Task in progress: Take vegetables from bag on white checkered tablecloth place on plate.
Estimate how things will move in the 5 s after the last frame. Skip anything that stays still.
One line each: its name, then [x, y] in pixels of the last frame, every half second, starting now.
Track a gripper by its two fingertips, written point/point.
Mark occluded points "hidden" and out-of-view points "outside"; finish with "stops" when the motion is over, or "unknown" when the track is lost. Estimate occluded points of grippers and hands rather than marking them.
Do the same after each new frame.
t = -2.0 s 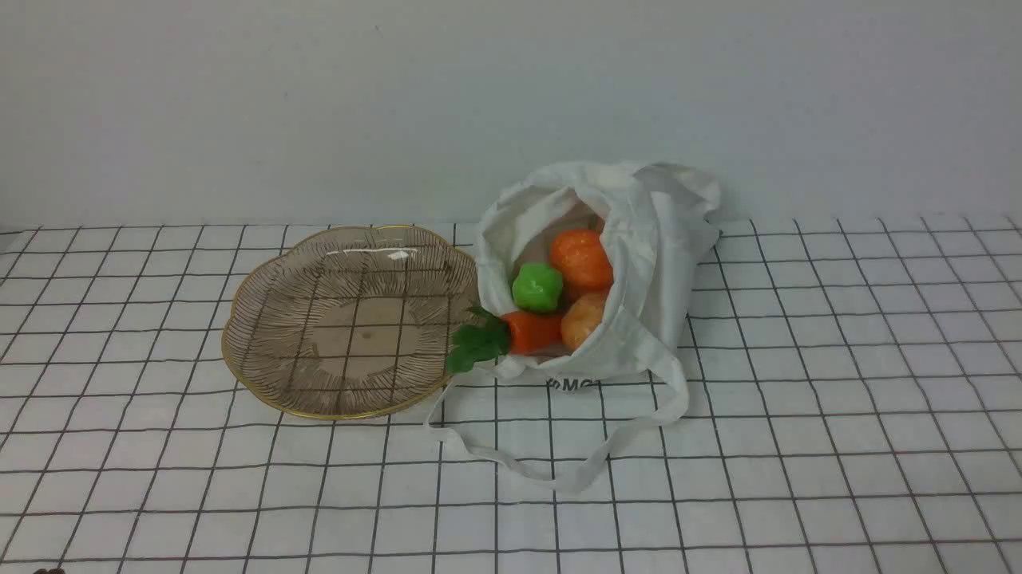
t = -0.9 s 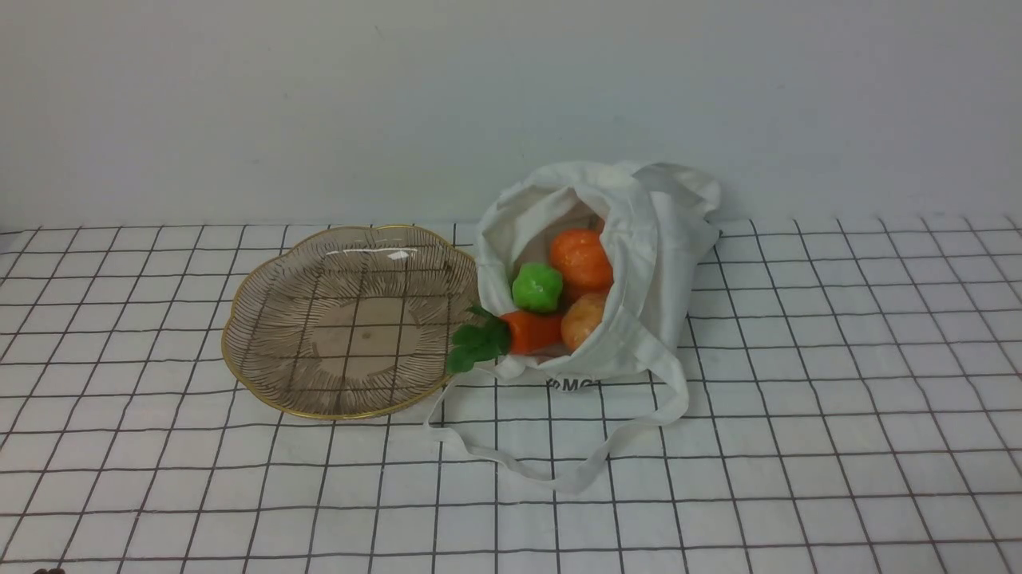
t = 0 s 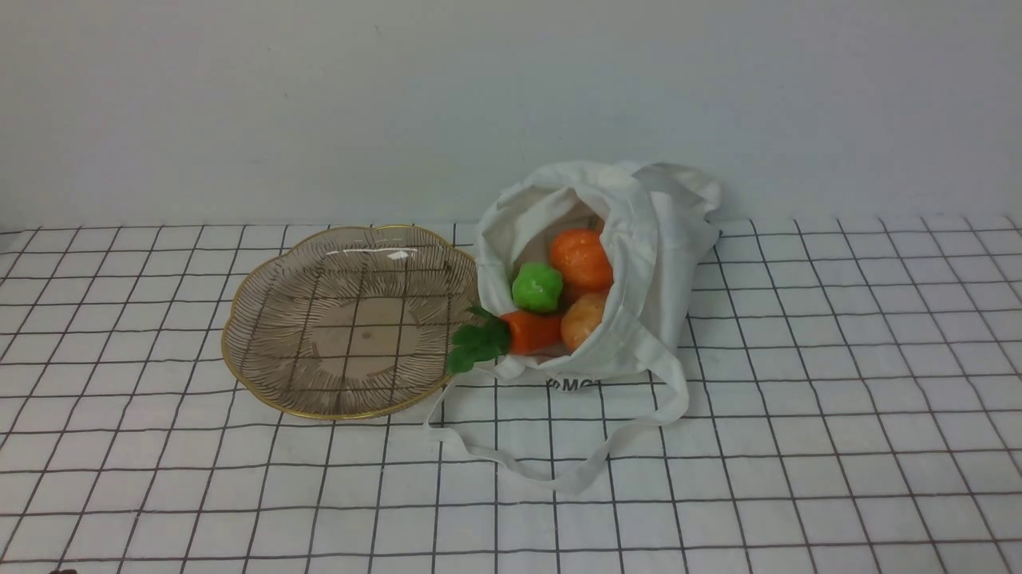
orange carrot with green leaves: [513, 335] [513, 335] [513, 335] [513, 335] [513, 335] [513, 335] [513, 335] [516, 341] [510, 325] [475, 256] [412, 214]
robot's right gripper: outside outside outside outside outside [794, 398]/[800, 397] [514, 355]/[563, 323] [452, 344]/[506, 308] [489, 323]/[491, 321] [480, 179]/[481, 179] [403, 160]/[403, 159]

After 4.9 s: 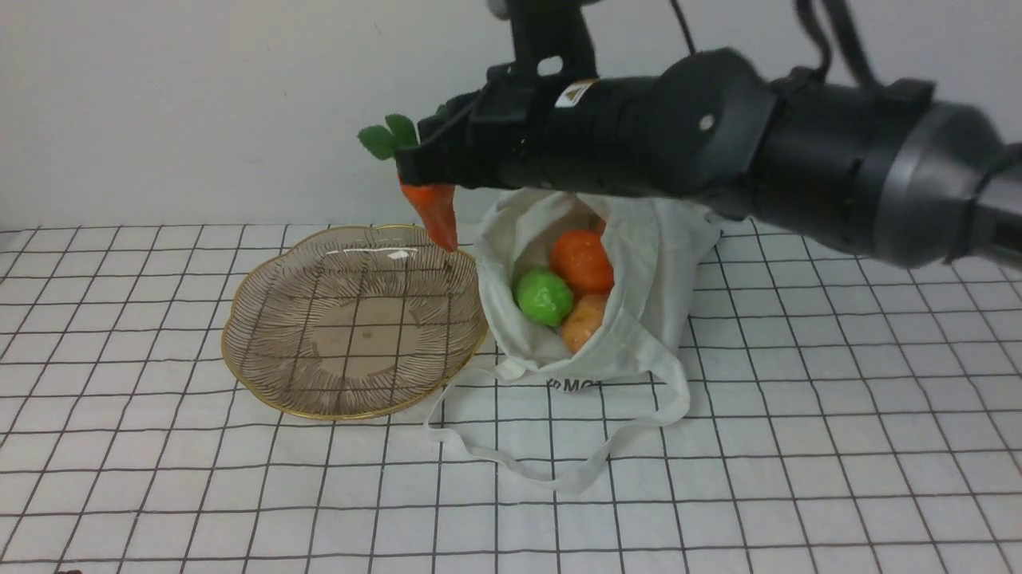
orange carrot with green leaves: [418, 183] [386, 338] [378, 358] [372, 373] stops
robot's right gripper: [427, 135]/[428, 134] [339, 234]/[370, 220] [356, 219]/[419, 189] [780, 171]/[782, 171] outside outside outside outside outside stops

